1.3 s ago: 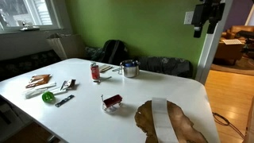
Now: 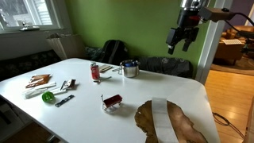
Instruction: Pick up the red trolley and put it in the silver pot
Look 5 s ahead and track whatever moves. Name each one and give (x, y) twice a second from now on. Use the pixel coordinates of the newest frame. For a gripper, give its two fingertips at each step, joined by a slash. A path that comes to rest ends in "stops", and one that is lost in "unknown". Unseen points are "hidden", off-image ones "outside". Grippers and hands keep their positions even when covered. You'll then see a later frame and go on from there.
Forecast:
red toy trolley: (112, 102) (112, 102) (112, 102) (112, 102) (112, 102) (112, 102) (112, 102) (112, 102) (112, 102) (110, 103) (106, 95)
gripper: (184, 51)/(171, 54) (167, 57)/(153, 57) (153, 76)/(141, 76) (152, 72)/(139, 73) (145, 86)/(133, 89) (141, 88)/(129, 91) (129, 91)/(117, 95) (124, 94)/(114, 96) (122, 97)/(116, 98) (117, 99)/(116, 99) (115, 93)/(114, 93)

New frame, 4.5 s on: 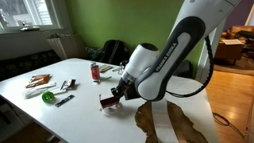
red toy trolley: (110, 103) (106, 95) (105, 87) (110, 53) (119, 46) (122, 49) (126, 51) (127, 55) (127, 56) stops
gripper: (117, 99)/(116, 99) (114, 93)/(114, 93) (113, 86)/(112, 86) (119, 53)/(118, 53) (126, 47)/(126, 47) (134, 48)/(134, 48) (138, 50)/(137, 49) (133, 54)/(133, 54) (131, 55)/(131, 55) (135, 54)/(134, 54) (134, 55)/(133, 55)

